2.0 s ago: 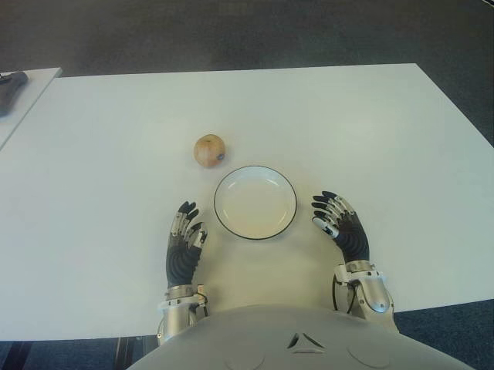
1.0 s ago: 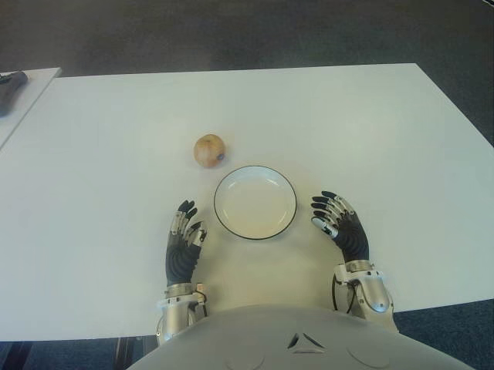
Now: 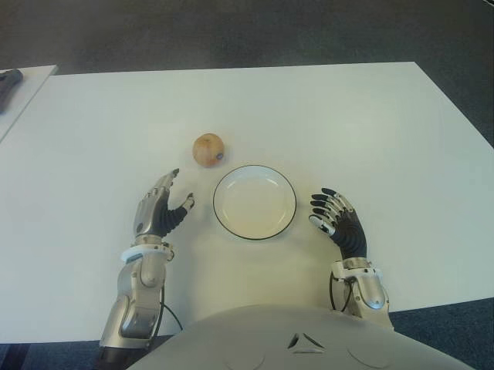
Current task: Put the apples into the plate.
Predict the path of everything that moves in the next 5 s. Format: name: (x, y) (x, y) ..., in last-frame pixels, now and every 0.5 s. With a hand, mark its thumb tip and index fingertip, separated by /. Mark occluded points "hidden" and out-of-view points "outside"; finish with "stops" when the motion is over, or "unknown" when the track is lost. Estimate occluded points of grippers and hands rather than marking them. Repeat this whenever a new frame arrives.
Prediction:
left robot hand: (191, 193)/(178, 170) (204, 191)/(192, 164) (209, 185)/(201, 159) (213, 180)/(206, 153) (214, 172)/(206, 145) (214, 167)/(205, 138) (214, 164)/(204, 135) (215, 161)/(205, 131) (220, 157)/(208, 126) (227, 152)/(214, 121) (231, 151)/(220, 119)

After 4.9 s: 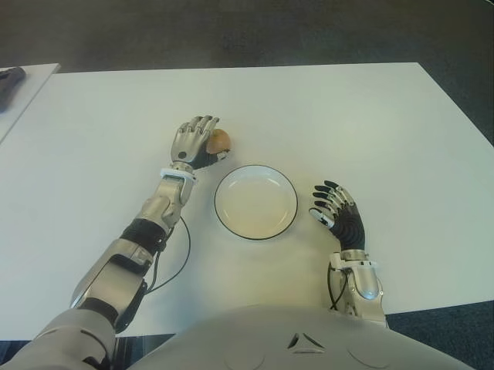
yellow-red apple: (215, 145) (215, 145) (215, 145) (215, 145) (214, 147) (213, 149) (206, 146) (214, 123) (222, 101) (234, 102) (252, 139)
left robot hand: (229, 150)/(218, 119) (235, 153)/(225, 123) (237, 156)/(227, 127) (237, 155)/(226, 128) (236, 156)/(224, 132) (236, 161)/(220, 133) (230, 157)/(214, 130) (240, 140)/(222, 103) (251, 122)/(229, 76) (264, 125)/(242, 76) (281, 158)/(261, 118)

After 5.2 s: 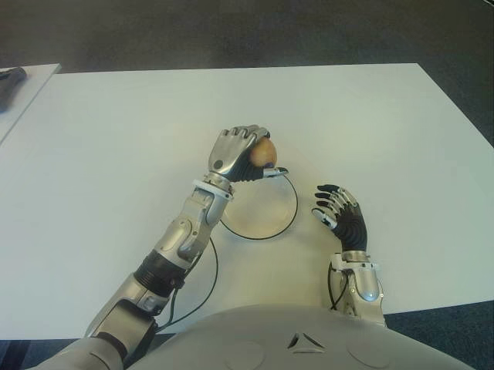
yellow-red apple: (259, 153) (258, 168) (258, 182) (258, 188) (260, 189) (261, 190) (263, 192) (265, 194) stops
left robot hand: (288, 171)/(269, 135) (287, 186)/(269, 151) (286, 200)/(269, 166) (287, 206)/(269, 171) (288, 207)/(270, 172) (290, 207)/(271, 172) (290, 203)/(272, 161) (290, 197)/(273, 146) (289, 195)/(272, 145) (271, 184)/(249, 142) (238, 176)/(213, 148)

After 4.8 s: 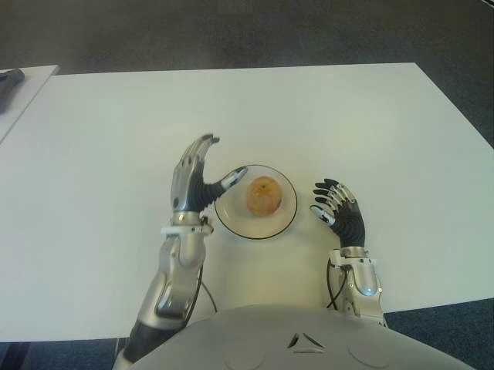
left robot hand: (247, 169)/(218, 139) (224, 186)/(204, 162) (202, 204)/(190, 186) (190, 215)/(184, 200) (194, 217)/(187, 202) (197, 220)/(188, 204) (197, 224)/(189, 207) (194, 227)/(186, 209) (190, 229)/(181, 211) (185, 231)/(175, 212) (183, 231)/(175, 213)
right robot hand: (310, 207)/(324, 180) (310, 207)/(323, 180) (310, 207)/(322, 181) (310, 207)/(321, 181) (310, 207)/(321, 181) (310, 208)/(321, 182) (311, 212)/(321, 185) (312, 218)/(321, 189) (312, 222)/(321, 191) (312, 227)/(320, 192) (312, 227)/(321, 192)

